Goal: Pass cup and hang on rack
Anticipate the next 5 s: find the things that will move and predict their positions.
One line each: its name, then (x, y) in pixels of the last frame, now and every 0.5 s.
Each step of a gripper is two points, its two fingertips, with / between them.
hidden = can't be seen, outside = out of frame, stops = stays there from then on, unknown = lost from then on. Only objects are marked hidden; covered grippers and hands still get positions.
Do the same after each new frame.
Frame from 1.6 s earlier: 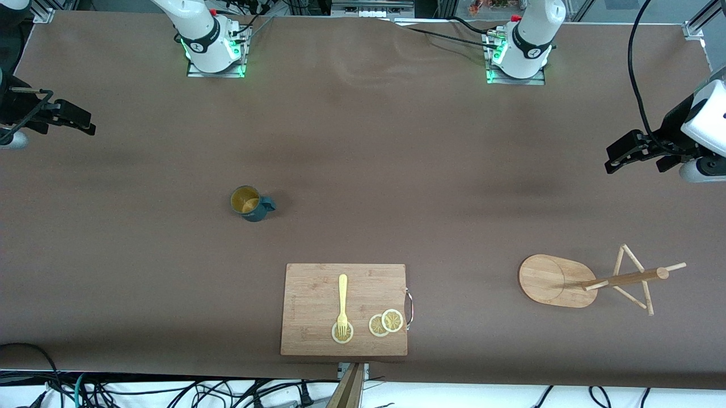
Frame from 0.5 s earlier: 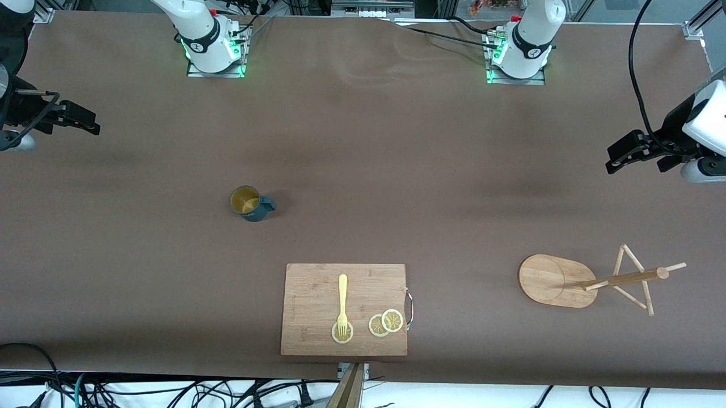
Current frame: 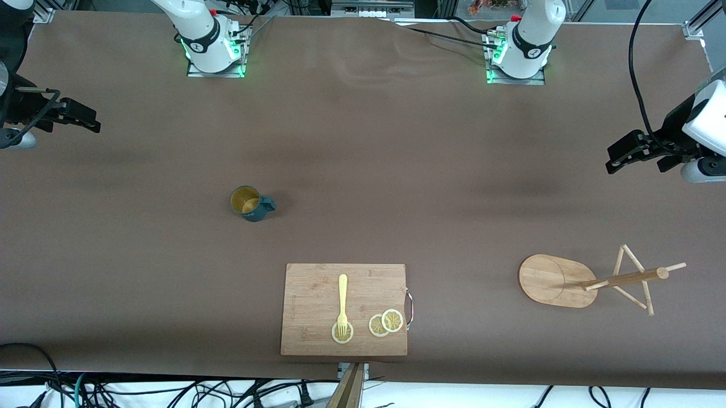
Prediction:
teal mug with yellow inside: (251, 204) (251, 204) (251, 204) (251, 204) (251, 203) (252, 203) (292, 197) (340, 190) (363, 187) (385, 184) (388, 182)
robot's right gripper: (54, 128)/(97, 128) (82, 129)/(124, 126) (162, 167)/(201, 157) (198, 217)/(232, 208) (217, 204)/(243, 196) (229, 202)/(236, 201) (241, 202)/(243, 201) (323, 184)/(324, 185) (372, 174)/(373, 174) (366, 177)/(382, 177) (293, 180)/(330, 180)

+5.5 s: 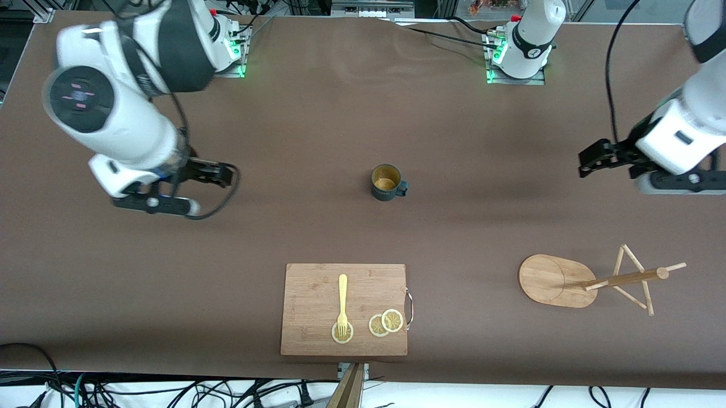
robot's left gripper: (581, 172)/(626, 173) (563, 169)/(607, 171) (538, 191)/(577, 194) (493, 187)/(524, 201) (476, 178)/(496, 204) (474, 171)/(485, 201) (447, 167)/(450, 198) (432, 166)/(432, 196) (416, 171)/(415, 200) (406, 173)/(405, 202) (400, 176)/(399, 203)
robot's right gripper: (179, 177)/(221, 183) (92, 174)/(139, 175) (87, 184)/(133, 184) (69, 176)/(112, 171) (68, 160)/(111, 157) (49, 145)/(93, 142) (54, 141)/(97, 139) (56, 137)/(99, 135) (56, 136)/(99, 135) (54, 140)/(97, 138) (61, 150)/(103, 148)

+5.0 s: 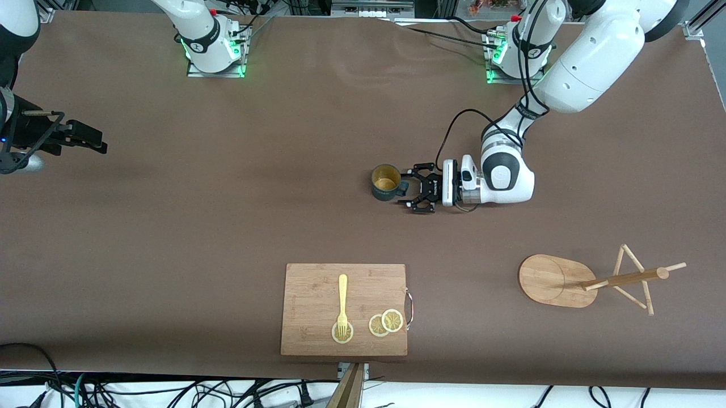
teal mug with yellow inside: (388, 182) (383, 185) (394, 185) (445, 190) (492, 183) (526, 181) (565, 180) (590, 190) (602, 204) (612, 214) (619, 222)
robot's left gripper: (398, 177)/(398, 202) (396, 183)/(395, 195) (402, 189)/(402, 195) (456, 191)/(457, 198) (507, 176)/(510, 183) (533, 171)/(534, 177) (574, 167)/(573, 171) (599, 175)/(596, 177) (617, 191)/(612, 192) (625, 203)/(620, 202) (638, 214)/(632, 212)
robot's right gripper: (61, 151)/(103, 149) (62, 151)/(104, 150) (61, 151)/(103, 150) (61, 151)/(102, 150) (61, 151)/(102, 150) (61, 151)/(103, 149) (61, 150)/(103, 149) (62, 151)/(104, 149) (69, 140)/(109, 138) (75, 136)/(116, 133) (79, 134)/(119, 131)

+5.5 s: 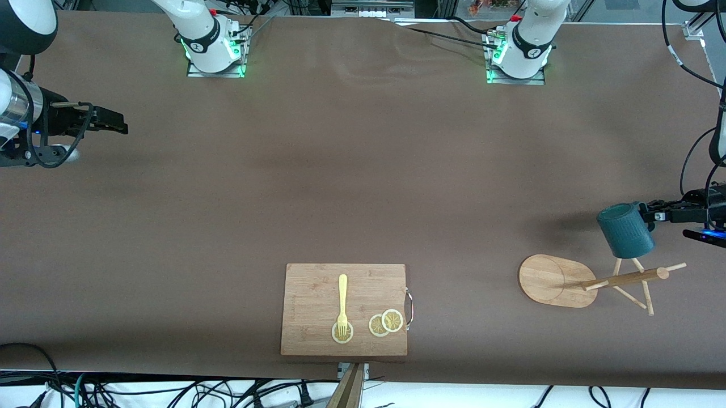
teal mug with yellow inside: (626, 230) (623, 233) (626, 238) (620, 251) stops
robot's left gripper: (641, 217)/(635, 216) (637, 221)/(631, 219) (640, 226)/(634, 224) (657, 232)/(635, 227) (666, 222)/(641, 220) (688, 170)/(682, 178) (671, 114)/(692, 128) (638, 80)/(673, 91) (594, 99)/(637, 103) (584, 120)/(625, 121) (598, 121)/(640, 120)
robot's right gripper: (84, 133)/(125, 130) (84, 131)/(125, 127) (79, 130)/(120, 126) (78, 130)/(119, 126) (77, 130)/(118, 127) (76, 130)/(118, 127) (75, 131)/(116, 128) (71, 131)/(112, 128) (69, 131)/(110, 128) (68, 131)/(109, 128) (65, 137)/(106, 135)

